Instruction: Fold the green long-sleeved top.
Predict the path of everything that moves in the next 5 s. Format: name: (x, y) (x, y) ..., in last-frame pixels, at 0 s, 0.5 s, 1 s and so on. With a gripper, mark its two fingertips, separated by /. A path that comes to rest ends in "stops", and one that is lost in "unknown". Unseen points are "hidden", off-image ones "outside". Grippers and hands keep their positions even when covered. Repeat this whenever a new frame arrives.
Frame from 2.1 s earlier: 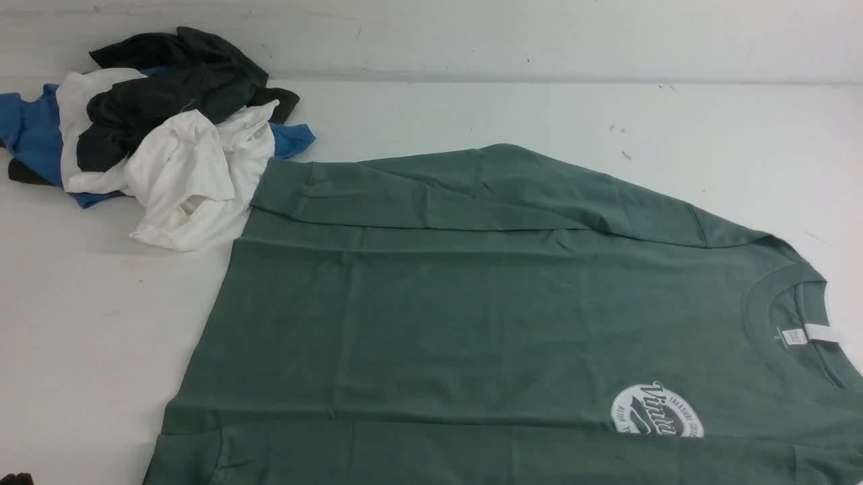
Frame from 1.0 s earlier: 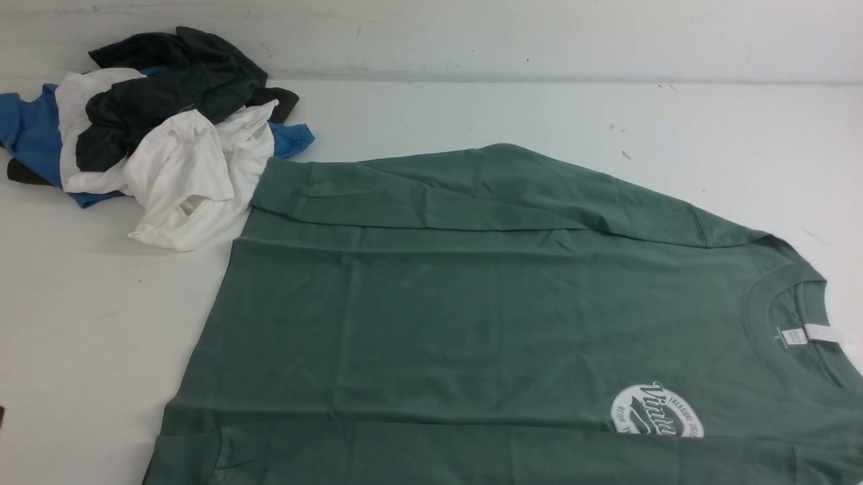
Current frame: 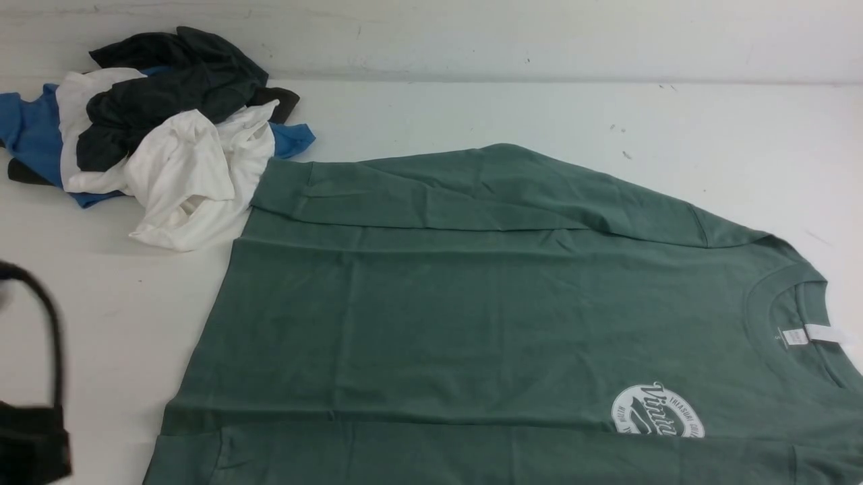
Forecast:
green long-sleeved top: (502, 344) (502, 344) (502, 344) (502, 344) (502, 344) (502, 344) (501, 344) (500, 344) (495, 339) (483, 331) (485, 335)
robot's left gripper: (44, 416)/(44, 416) outside (108, 423)/(108, 423) (149, 432)/(149, 432) (165, 429)/(168, 430) (147, 438)/(186, 445) (159, 446)/(192, 451) (171, 438)/(174, 438) (206, 208)/(209, 208) (245, 134)/(247, 135) (247, 198)/(251, 199)
robot's right gripper: outside outside outside (853, 290)/(853, 289) (807, 373)/(807, 372) (753, 428)/(753, 428) (739, 418)/(739, 418) (739, 417)/(739, 417) (727, 392)/(728, 392) (717, 381)/(717, 381) (723, 399)/(723, 399)

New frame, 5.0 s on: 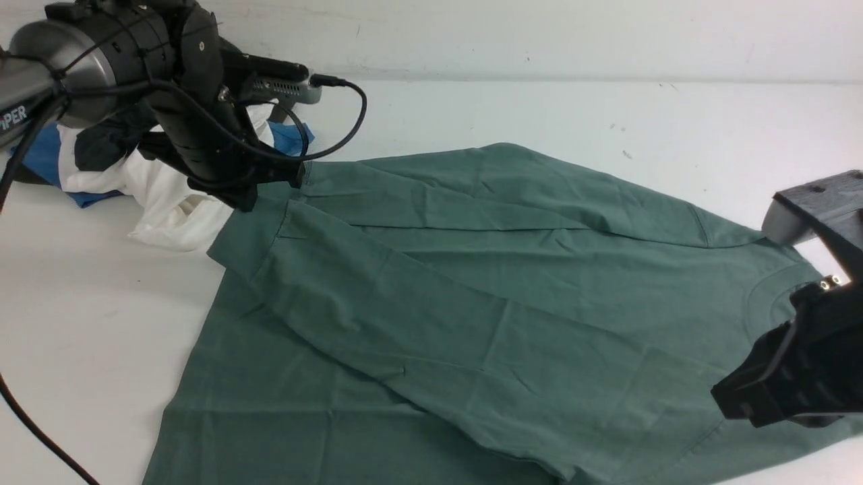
robot's left gripper: (247, 198)/(251, 199) (225, 151)/(252, 154) (244, 191)/(267, 193) (261, 208)/(283, 206) (245, 195)/(266, 193) (248, 196)/(270, 194) (266, 200)/(287, 197) (277, 195)/(281, 194) (261, 146)/(263, 146) (268, 163)/(269, 163) (263, 170)/(273, 171)
robot's right gripper: (723, 399)/(723, 399) (713, 407)/(713, 407) (707, 410)/(707, 410) (708, 416)/(708, 415) (711, 424)/(712, 424) (710, 424)/(711, 424) (710, 424)/(711, 424) (710, 424)/(711, 424) (711, 425)/(711, 424) (710, 430)/(711, 430) (704, 427)/(705, 427)

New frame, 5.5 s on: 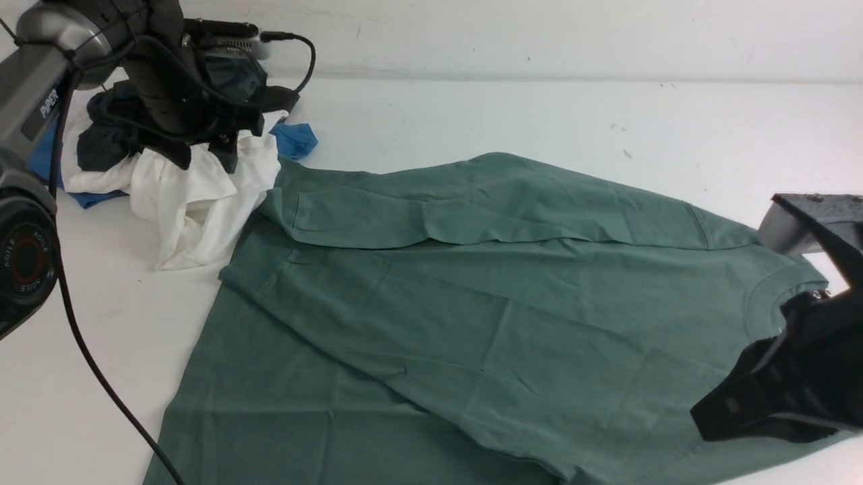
white garment: (183, 183) (181, 189) (139, 167) (87, 138) (105, 199) stops
robot's left gripper: (198, 161)/(236, 165) (227, 196)/(261, 199) (157, 178)/(158, 178) outside outside (189, 157)/(225, 153) (245, 224)/(278, 220) (263, 215)/(264, 215) (255, 165)/(255, 165) (190, 169)/(191, 169) (166, 306)/(167, 306)
robot's right gripper: (701, 422)/(702, 421) (693, 418)/(693, 418) (693, 421)/(693, 421) (695, 426)/(695, 426) (692, 428)/(692, 428) (691, 427)/(691, 426) (690, 425)/(690, 424) (685, 410)/(685, 410) (698, 401)/(698, 401) (746, 408)/(747, 408) (733, 409)/(734, 409)

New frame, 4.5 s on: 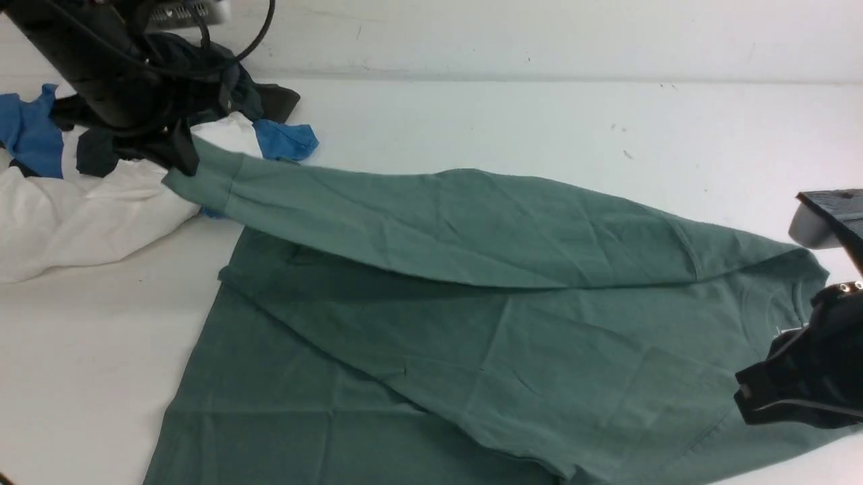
green long-sleeved top: (481, 339) (475, 350) (472, 352) (472, 352) (472, 352) (472, 352) (472, 352) (472, 352) (472, 352) (469, 354) (460, 362)
robot's left gripper: (190, 169)/(191, 169) (166, 306)/(167, 306) (137, 325)/(169, 324) (195, 411)/(199, 412) (204, 474)/(204, 474) (201, 480)/(201, 480) outside outside outside outside outside
robot's right gripper: (746, 408)/(747, 408) (733, 409)/(734, 409) (727, 410)/(727, 409) (808, 267)/(808, 267) (695, 271)/(696, 271) (680, 254)/(680, 254) (758, 168)/(758, 168) (798, 284)/(799, 284) (809, 323)/(810, 323) (768, 345)/(768, 345) outside

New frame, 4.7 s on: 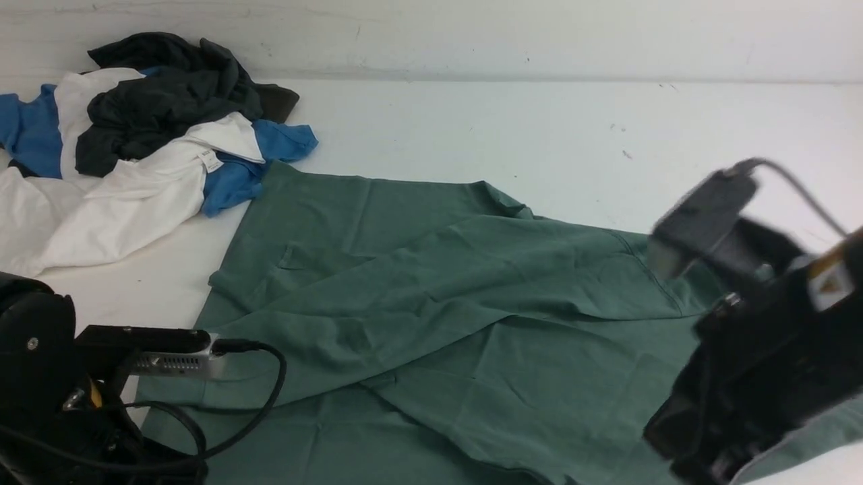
green long-sleeved top: (467, 356) (456, 366) (455, 369) (460, 377) (464, 352) (481, 320) (492, 302) (491, 291) (491, 291) (491, 291) (484, 279)
robot's left gripper: outside outside outside outside (87, 405)/(92, 404) (187, 233)/(191, 232) (239, 195)/(241, 194) (231, 200)/(237, 199) (241, 132)/(253, 130) (506, 260)/(506, 260) (525, 262)/(525, 262)
robot's right gripper: (665, 428)/(666, 427) outside outside outside outside (640, 264)/(643, 261) (596, 251)/(598, 249) (579, 244)/(593, 235) (607, 151)/(631, 140) (681, 125)/(681, 125) (686, 99)/(686, 99)

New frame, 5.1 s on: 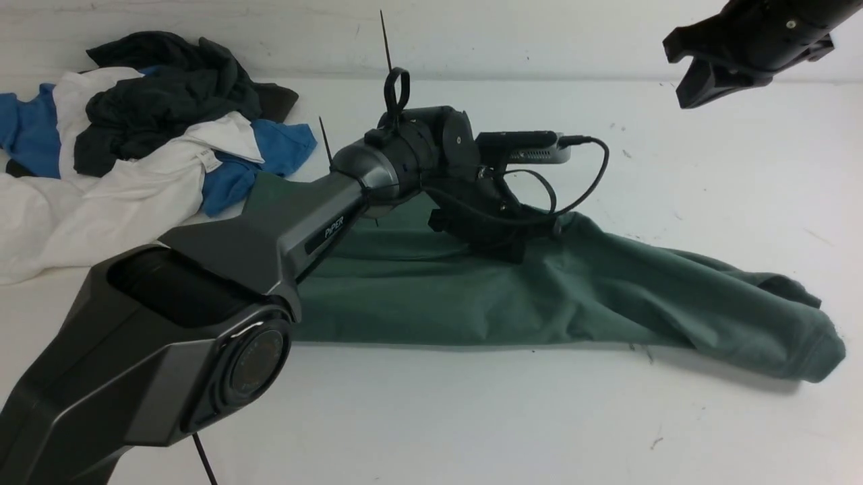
green long-sleeved top: (483, 276) (475, 273) (467, 270) (465, 269) (466, 264) (467, 260) (463, 265) (448, 280) (417, 300) (445, 313) (481, 351)
robot's left gripper: (526, 257)/(526, 257) (479, 243)/(479, 243) (391, 221)/(391, 221) (332, 259)/(332, 259) (331, 237)/(331, 237) (251, 163)/(251, 163) (278, 269)/(278, 269) (264, 332)/(264, 332) (226, 355)/(226, 355) (208, 397)/(208, 397) (176, 411)/(176, 411)
robot's right gripper: (684, 99)/(684, 99) (676, 98)/(676, 98) (669, 96)/(669, 96) (687, 82)/(687, 82) (678, 81)/(678, 81) (656, 83)/(657, 83) (653, 269)/(653, 269) (665, 325)/(665, 325) (650, 327)/(650, 327) (676, 383)/(676, 383) (740, 461)/(740, 461)

